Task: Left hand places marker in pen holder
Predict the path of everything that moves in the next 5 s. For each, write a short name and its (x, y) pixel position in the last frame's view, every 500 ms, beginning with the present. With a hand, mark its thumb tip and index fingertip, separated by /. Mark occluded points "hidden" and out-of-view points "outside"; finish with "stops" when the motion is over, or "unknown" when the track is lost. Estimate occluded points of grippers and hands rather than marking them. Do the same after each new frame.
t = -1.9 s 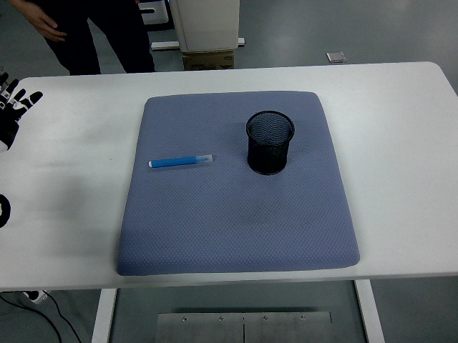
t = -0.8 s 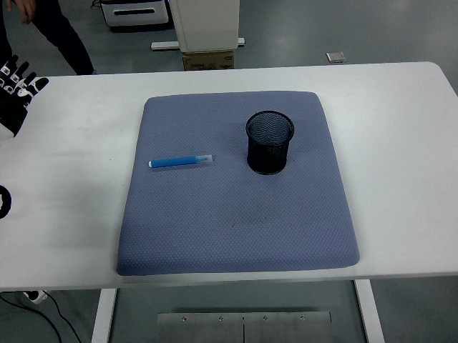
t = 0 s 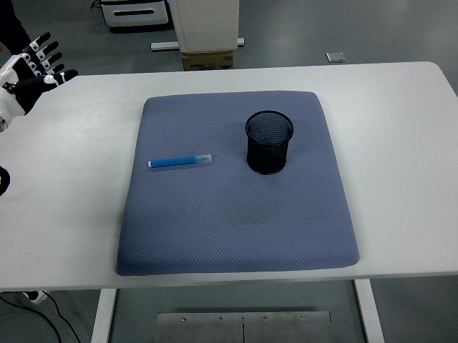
left black-and-white robot hand: (77, 72)/(49, 34) (126, 81)/(105, 32) (150, 92)/(138, 44) (185, 144)/(196, 93) (173, 160)/(195, 110) (172, 168)/(197, 121) (163, 177)/(197, 134) (162, 180)/(203, 142) (164, 181)/(207, 145) (164, 183)/(209, 149) (165, 184)/(210, 151)

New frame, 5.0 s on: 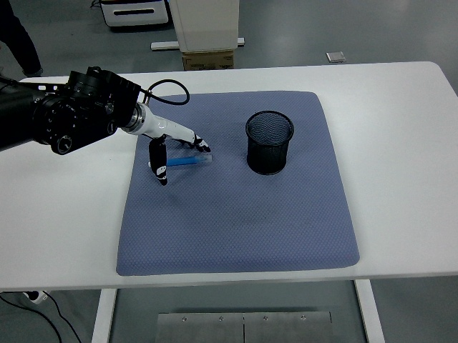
blue marker: (180, 161) (180, 162) (180, 165) (180, 166) (180, 166) (180, 166) (180, 166) (180, 166) (184, 167) (184, 166) (193, 155)
left black-and-white robot hand: (165, 184)/(210, 151) (165, 185)/(210, 153) (170, 178)/(200, 161) (173, 174)/(199, 162) (174, 171)/(196, 162) (176, 170)/(195, 163) (177, 169)/(196, 163) (178, 169)/(194, 164) (177, 168)/(190, 168) (178, 166)/(189, 166) (187, 157)/(199, 156)

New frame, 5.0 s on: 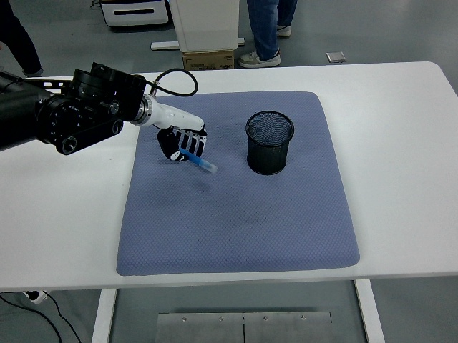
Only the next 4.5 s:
blue marker: (191, 156) (228, 128) (268, 108) (291, 102) (293, 102) (276, 133) (271, 141) stops
left black-and-white robot hand: (185, 158)/(198, 157) (222, 130)/(235, 126) (262, 110)/(274, 102) (287, 105)/(296, 94) (288, 107)/(299, 93) (278, 103)/(288, 49) (231, 99)/(228, 40) (190, 73)/(169, 27) (147, 65)/(116, 34) (102, 85)/(77, 66)

